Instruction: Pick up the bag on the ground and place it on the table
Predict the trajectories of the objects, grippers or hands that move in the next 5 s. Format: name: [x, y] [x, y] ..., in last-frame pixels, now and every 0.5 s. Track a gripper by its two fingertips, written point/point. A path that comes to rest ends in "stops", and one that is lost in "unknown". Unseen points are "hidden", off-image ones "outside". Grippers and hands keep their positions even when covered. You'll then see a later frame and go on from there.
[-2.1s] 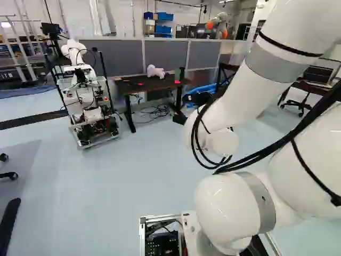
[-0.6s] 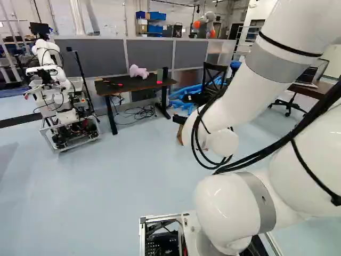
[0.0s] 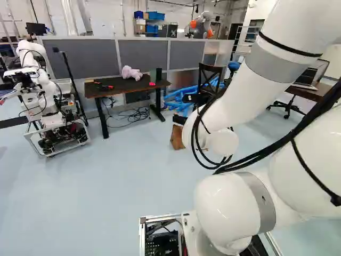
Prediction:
brown paper bag: [182, 138] [180, 142] [177, 147] [175, 152] [178, 158] [180, 164] [178, 172] [177, 178] [176, 181] stops
robot's right gripper: [176, 115]/[199, 114] [176, 115]/[199, 114] [176, 115]/[199, 114] [176, 115]/[199, 114] [176, 115]/[199, 114] [176, 115]/[199, 114] [176, 115]/[199, 114] [176, 115]/[199, 114] [176, 112]/[198, 112] [175, 116]/[196, 116] [175, 122]/[196, 123]

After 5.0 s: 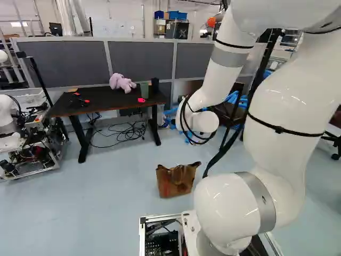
robot's right gripper: [175, 122]/[196, 123] [175, 128]/[195, 129] [175, 133]/[194, 135] [174, 138]/[193, 140] [175, 145]/[193, 148] [175, 148]/[193, 152] [175, 150]/[192, 158] [176, 154]/[190, 165] [176, 159]/[187, 173] [176, 164]/[186, 179] [174, 167]/[183, 181]

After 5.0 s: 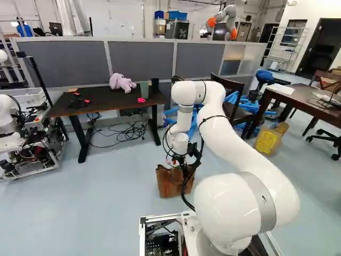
brown paper bag: [176, 181] [176, 181] [176, 181] [176, 181] [175, 181] [174, 183] [174, 186] [175, 188] [178, 187] [181, 186] [183, 184]
robot's right gripper: [174, 167]/[183, 181] [173, 165]/[181, 179] [171, 168]/[179, 181] [174, 175]/[175, 176] [174, 175]/[175, 175] [175, 176]/[175, 176] [176, 178]/[176, 178] [178, 179]/[178, 179] [180, 177]/[181, 178] [184, 176]/[184, 176] [185, 172]/[186, 173]

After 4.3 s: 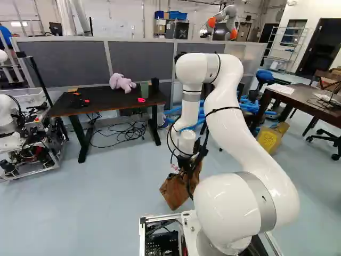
brown paper bag: [181, 186] [182, 185] [184, 183] [184, 180] [184, 178] [184, 176] [184, 173] [185, 169] [185, 164] [185, 160] [184, 154]
robot's right gripper: [182, 176]/[183, 177] [185, 173]/[185, 174] [186, 173]/[186, 173] [186, 170]/[186, 171] [186, 168]/[187, 168] [186, 165]/[187, 165] [187, 162]/[187, 163] [187, 159]/[188, 160] [187, 155]/[188, 156] [187, 150]/[187, 151] [186, 144]/[187, 145]

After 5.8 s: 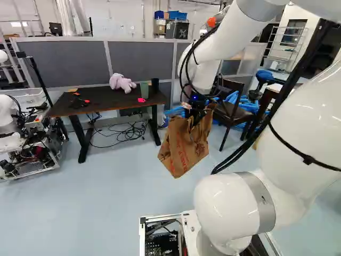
brown paper bag: [186, 142] [188, 136] [189, 127] [188, 118] [189, 111] stops
robot's right gripper: [188, 133]/[189, 133] [191, 126]/[192, 127] [191, 117]/[191, 118] [190, 109]/[191, 109] [191, 103]/[191, 103] stops

